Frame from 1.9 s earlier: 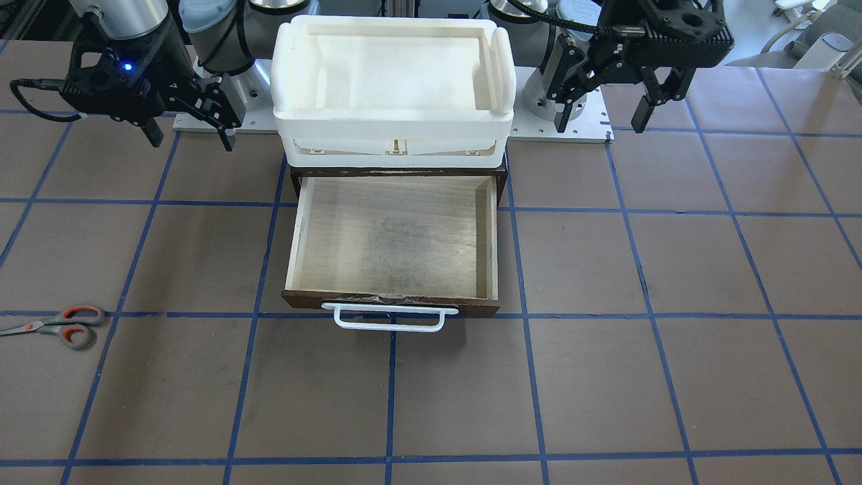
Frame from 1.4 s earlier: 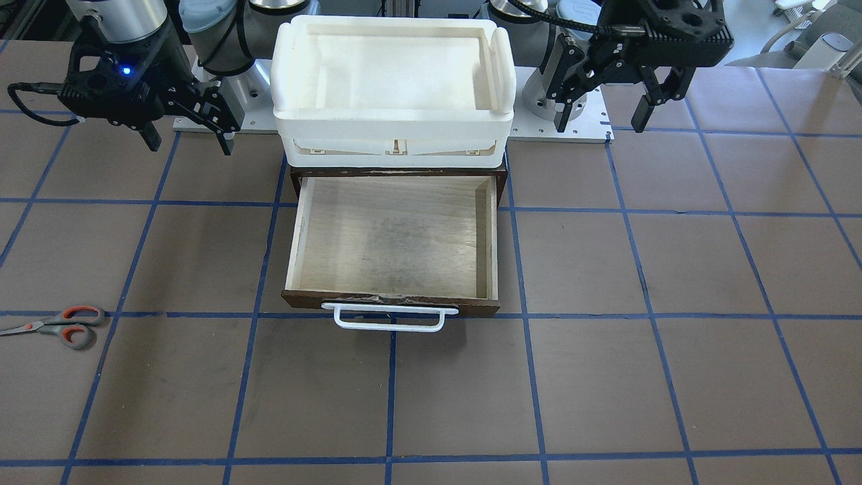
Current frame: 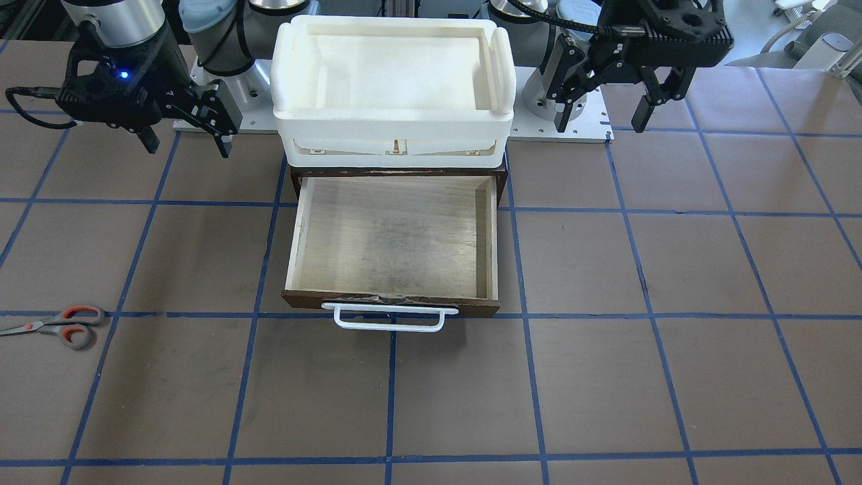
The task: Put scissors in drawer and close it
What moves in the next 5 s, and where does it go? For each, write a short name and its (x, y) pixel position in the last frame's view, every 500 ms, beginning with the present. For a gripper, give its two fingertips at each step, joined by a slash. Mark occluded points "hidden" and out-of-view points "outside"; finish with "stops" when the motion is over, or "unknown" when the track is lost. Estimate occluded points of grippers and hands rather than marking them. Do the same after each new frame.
robot's right gripper: (239, 150)/(176, 146) (226, 157)/(162, 157) (172, 173)/(106, 190) (111, 203)/(51, 238) (67, 232)/(10, 272) (64, 254)/(27, 301) (60, 265)/(41, 314) (61, 281)/(48, 329) (71, 281)/(62, 328) (75, 280)/(68, 326) (77, 280)/(71, 324)

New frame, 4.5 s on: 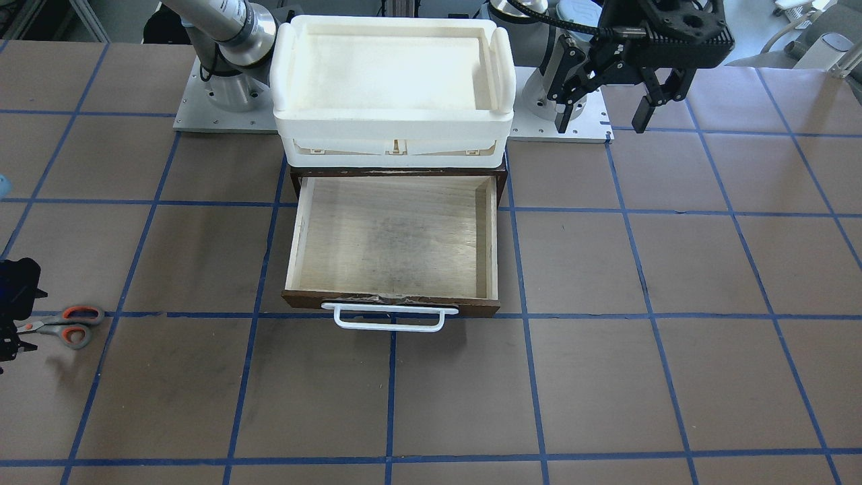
orange and grey scissors: (51, 326) (51, 326) (51, 326) (50, 324) (47, 320) (48, 313) (54, 298) (121, 281) (215, 263) (310, 245) (363, 244)
robot's right gripper: (75, 280)/(68, 326) (77, 280)/(71, 324) (79, 280)/(74, 322) (79, 291)/(78, 309) (75, 293)/(75, 307) (63, 294)/(61, 308) (74, 276)/(72, 291) (149, 244)/(147, 260) (260, 229)/(257, 245) (322, 220)/(318, 236) (375, 223)/(374, 238)

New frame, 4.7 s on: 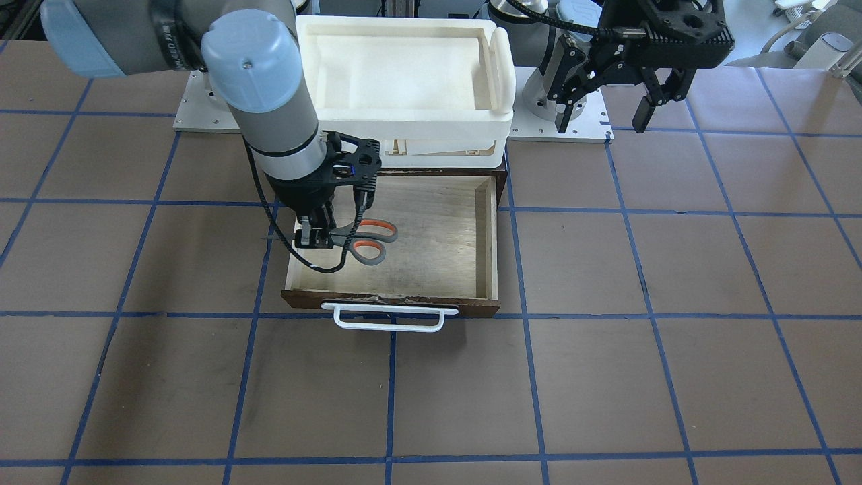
orange and grey scissors: (339, 240) (375, 246) (398, 254) (399, 267) stops
robot's right gripper: (341, 219)/(338, 235) (388, 226)/(388, 241) (399, 230)/(399, 245) (401, 224)/(400, 246) (400, 203)/(378, 249) (355, 219)/(299, 245) (280, 194)/(214, 205) (266, 188)/(198, 194) (269, 191)/(203, 192) (268, 182)/(203, 182) (267, 176)/(201, 178)

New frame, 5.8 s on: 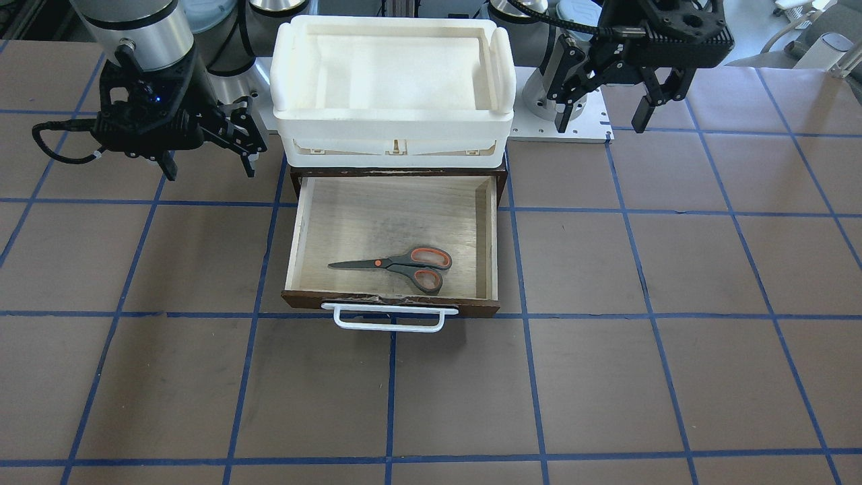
robot's left gripper: (635, 127)/(563, 128) (635, 127)/(563, 128) (635, 127)/(563, 128) (634, 127)/(563, 128) (622, 143)/(551, 143) (570, 216)/(504, 217) (497, 276)/(435, 276) (452, 315)/(392, 313) (439, 339)/(382, 341) (434, 352)/(380, 355) (432, 349)/(385, 352)

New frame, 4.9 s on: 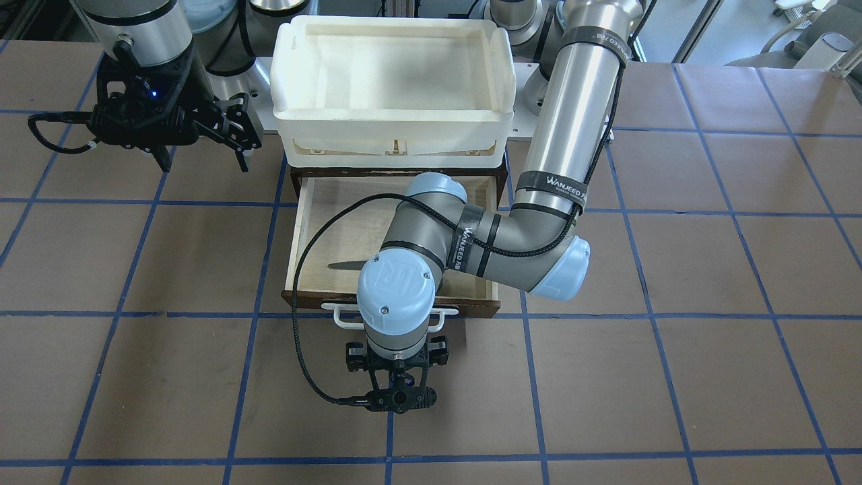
orange and grey scissors: (399, 267) (399, 266) (399, 266) (400, 263) (402, 258) (403, 252) (406, 240) hidden hidden hidden hidden
wooden drawer with white handle: (392, 248) (392, 247) (393, 247) (395, 244) (398, 239) (399, 232) (402, 218) (401, 206) (399, 195) (397, 186) (397, 185)
robot's left gripper: (432, 349)/(384, 352) (432, 346)/(382, 349) (432, 336)/(383, 339) (430, 328)/(380, 331) (432, 318)/(381, 321) (436, 301)/(384, 305) (441, 281)/(389, 284) (451, 252)/(400, 256) (461, 218)/(412, 222) (461, 209)/(412, 210) (463, 209)/(414, 211)
robot's right gripper: (256, 164)/(189, 165) (256, 165)/(189, 166) (256, 165)/(189, 165) (256, 165)/(189, 165) (256, 165)/(189, 165) (256, 164)/(189, 165) (256, 165)/(189, 166) (256, 165)/(189, 166) (255, 165)/(188, 166) (250, 167)/(182, 167) (238, 166)/(171, 165)

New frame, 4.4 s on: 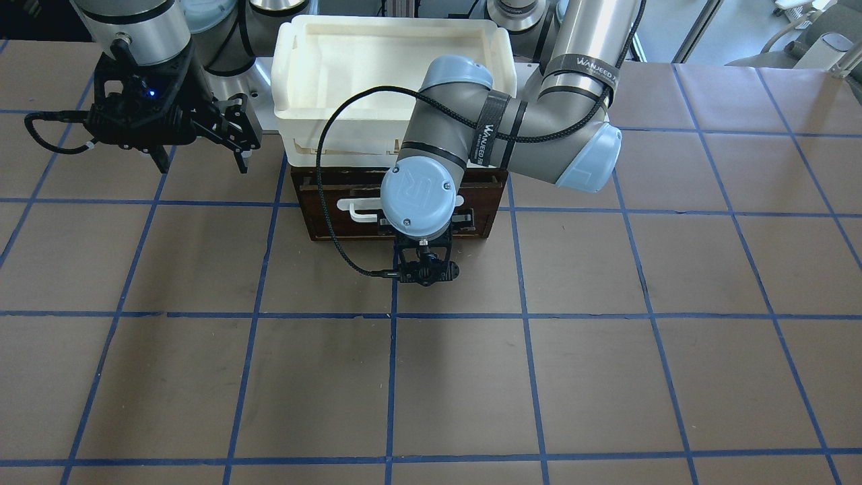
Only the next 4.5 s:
robot's left gripper: (461, 209)/(413, 211) (462, 206)/(413, 208) (472, 229)/(421, 230) (511, 226)/(453, 223) (556, 196)/(489, 190) (573, 187)/(503, 180) (595, 186)/(528, 183) (604, 174)/(536, 171) stops

